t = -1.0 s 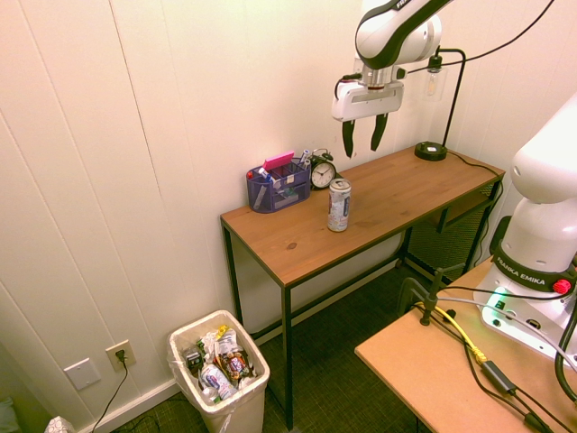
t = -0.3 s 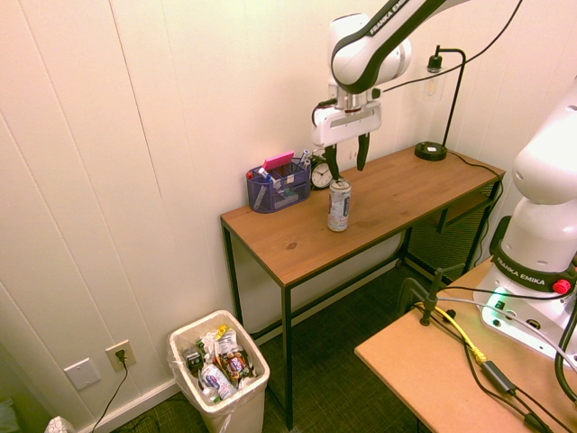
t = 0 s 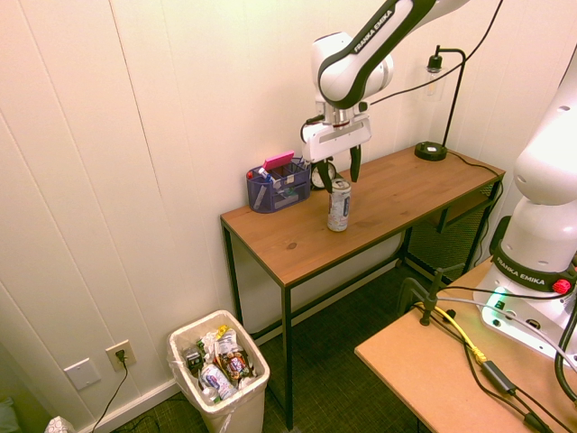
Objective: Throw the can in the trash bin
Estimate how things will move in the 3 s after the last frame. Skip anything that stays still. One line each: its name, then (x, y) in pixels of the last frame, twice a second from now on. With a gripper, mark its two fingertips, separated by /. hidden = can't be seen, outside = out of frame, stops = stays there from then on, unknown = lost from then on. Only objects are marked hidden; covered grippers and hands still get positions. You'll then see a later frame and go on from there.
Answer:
silver drink can: (339, 206) (339, 206) (338, 203) (337, 198) (309, 164) (222, 179) (197, 181)
robot gripper: (330, 192)/(354, 182) (329, 199)/(353, 188) (329, 200)/(351, 188) (329, 196)/(347, 184) (303, 160)/(321, 150) (210, 177)/(233, 164) (182, 175)/(208, 164)

